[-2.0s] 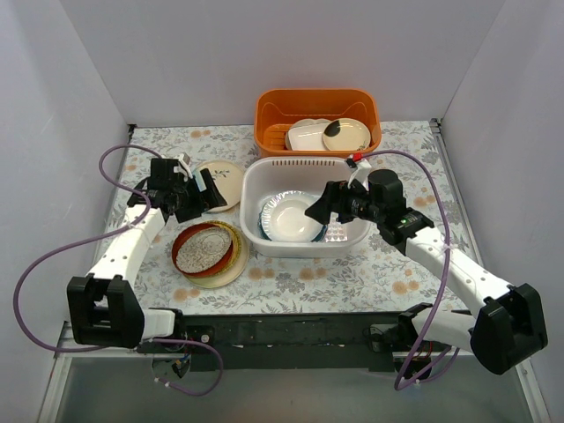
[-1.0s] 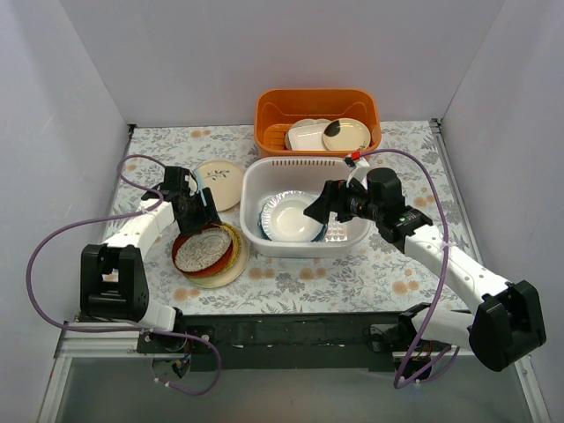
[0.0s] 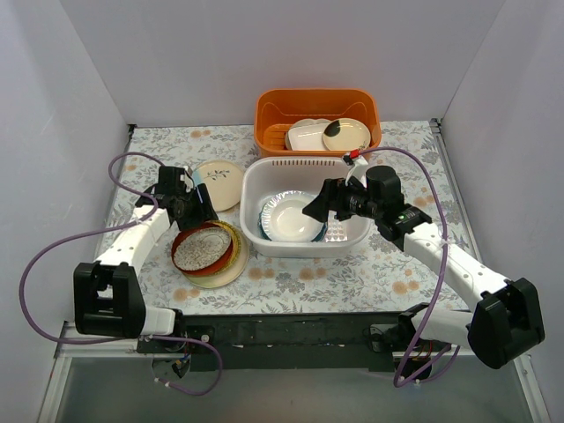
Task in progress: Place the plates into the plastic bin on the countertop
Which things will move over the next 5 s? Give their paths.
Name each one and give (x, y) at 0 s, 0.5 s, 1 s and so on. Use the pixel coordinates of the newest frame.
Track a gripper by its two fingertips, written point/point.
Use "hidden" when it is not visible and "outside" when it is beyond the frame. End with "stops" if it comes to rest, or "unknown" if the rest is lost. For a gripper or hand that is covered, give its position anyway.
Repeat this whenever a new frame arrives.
robot's left gripper: (200, 224)/(216, 218) (197, 230)/(217, 223) (200, 231)/(223, 225) (206, 237)/(223, 232) stops
robot's right gripper: (303, 209)/(323, 205) (303, 210)/(323, 205) (303, 210)/(322, 205) (303, 210)/(322, 205) (283, 210)/(301, 200) (247, 252)/(264, 236) (232, 276)/(250, 260) stops

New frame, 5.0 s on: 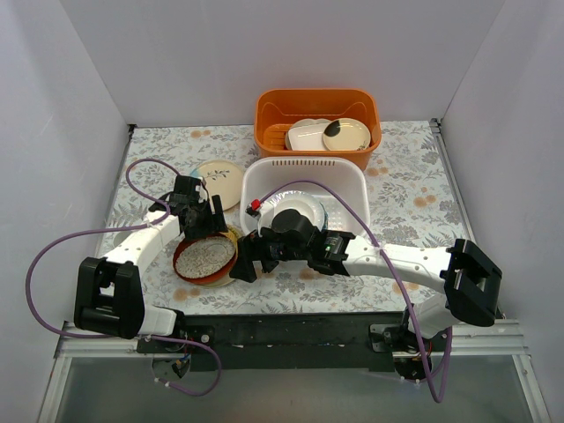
robot's left gripper: (206, 236)/(227, 230) (206, 236)/(227, 230) (206, 235)/(227, 230) (212, 234)/(233, 228) (211, 233)/(233, 227) (211, 231)/(234, 224) (209, 227)/(234, 221) (206, 226)/(232, 219) (202, 211)/(230, 205) (197, 208)/(225, 203) (195, 208)/(224, 202)
robot's right gripper: (230, 274)/(248, 258) (230, 274)/(248, 258) (238, 273)/(257, 256) (294, 285)/(313, 272) (295, 292)/(317, 280) (301, 298)/(323, 287) (289, 300)/(312, 287) (284, 301)/(306, 287) (280, 309)/(302, 293) (261, 320)/(281, 300) (259, 330)/(274, 303)

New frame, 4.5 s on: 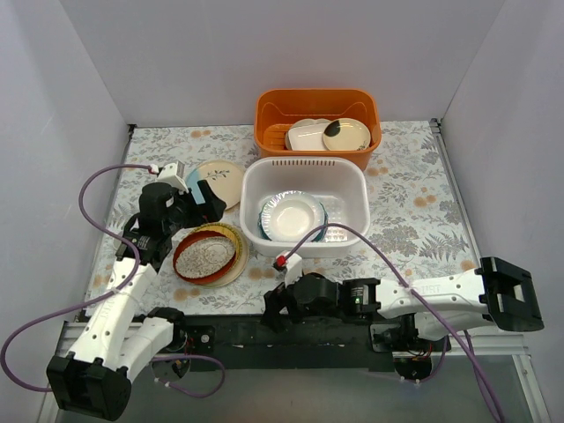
robot's left gripper: (197, 208)/(225, 203) (195, 208)/(224, 202) (186, 205)/(216, 198) (189, 196)/(219, 190) (193, 191)/(222, 188) (189, 193)/(219, 189) (187, 194)/(217, 189) (199, 191)/(228, 191) (190, 182)/(221, 187) (199, 188)/(229, 193) (206, 190)/(236, 198)
robot's right gripper: (261, 320)/(281, 300) (259, 330)/(273, 303) (280, 353)/(286, 324) (272, 355)/(278, 325) (263, 349)/(272, 320) (266, 349)/(274, 320) (271, 349)/(278, 319) (254, 334)/(267, 305) (255, 328)/(271, 302) (258, 324)/(276, 300) (247, 315)/(268, 291)

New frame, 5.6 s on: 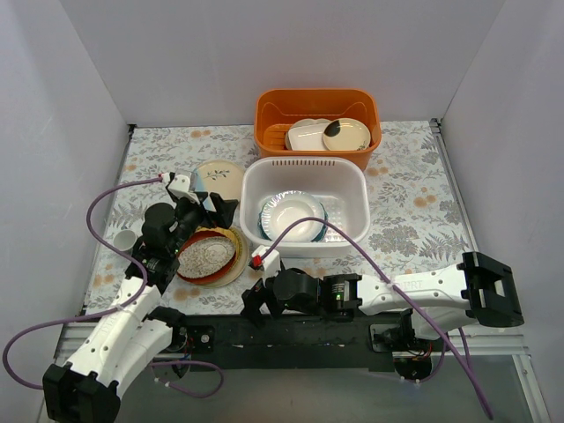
robot's left gripper: (207, 192)/(237, 199) (207, 193)/(237, 200) (209, 193)/(239, 200) (201, 191)/(231, 194) (186, 185)/(217, 180) (178, 204)/(209, 196) (170, 212)/(200, 206) (173, 225)/(202, 218) stops
robot's right gripper: (241, 312)/(261, 288) (241, 315)/(260, 290) (239, 320)/(256, 294) (269, 301)/(289, 276) (293, 267)/(319, 248) (371, 195)/(403, 196) (396, 200)/(427, 204) (387, 219)/(416, 220) (389, 216)/(419, 218) (388, 215)/(417, 216) (384, 216)/(414, 215)

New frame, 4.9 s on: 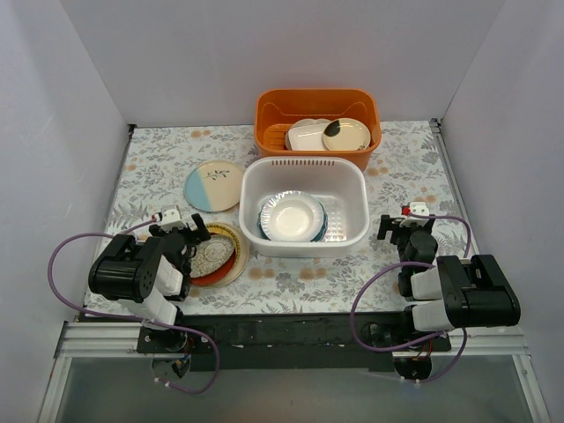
robot's left gripper: (172, 224)/(200, 217) (167, 218)/(196, 209) (158, 185)/(187, 174) (174, 188)/(198, 176) (178, 181)/(202, 164) (195, 221)/(215, 205) (203, 237)/(221, 222) (209, 245)/(225, 231) (215, 248)/(230, 235) (222, 254)/(236, 242) (207, 244)/(225, 230)
robot's right gripper: (385, 216)/(414, 215) (387, 190)/(418, 189) (386, 168)/(417, 168) (325, 190)/(350, 181) (238, 257)/(256, 237) (229, 270)/(239, 264) (224, 282)/(232, 280) (224, 279)/(235, 276) (227, 273)/(239, 271) (224, 265)/(236, 264) (227, 264)/(239, 262)

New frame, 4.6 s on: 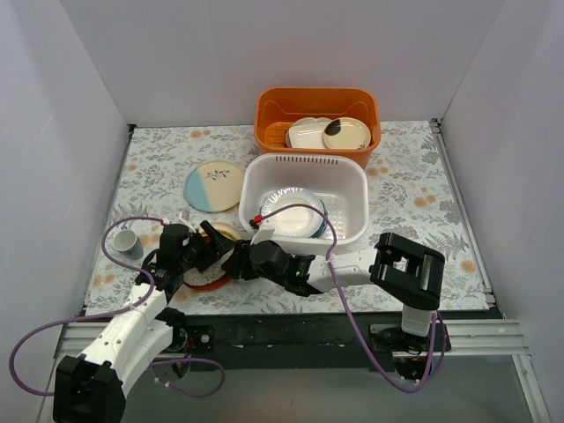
speckled plate: (211, 263) (208, 261) (208, 260) (205, 262) (203, 262) (204, 263) (207, 267) (209, 270) (215, 272) (217, 277) (224, 287)
red plate: (209, 265) (207, 263) (207, 263) (205, 264) (204, 265) (204, 265) (207, 268) (209, 271) (213, 273) (215, 278) (216, 283)
robot's left gripper: (220, 254)/(235, 242) (206, 247)/(224, 233) (204, 245)/(222, 231) (202, 244)/(220, 230) (192, 242)/(210, 227) (193, 242)/(211, 227) (203, 246)/(220, 230) (204, 248)/(221, 232) (208, 251)/(224, 235) (210, 256)/(226, 241) (212, 257)/(228, 242)
robot's right gripper: (224, 264)/(236, 262) (228, 264)/(240, 263) (231, 267)/(242, 264) (219, 264)/(230, 261) (219, 267)/(229, 264) (220, 267)/(230, 264) (227, 270)/(236, 267) (229, 271)/(237, 268) (231, 274)/(245, 269) (227, 267)/(237, 263) (232, 266)/(232, 266)

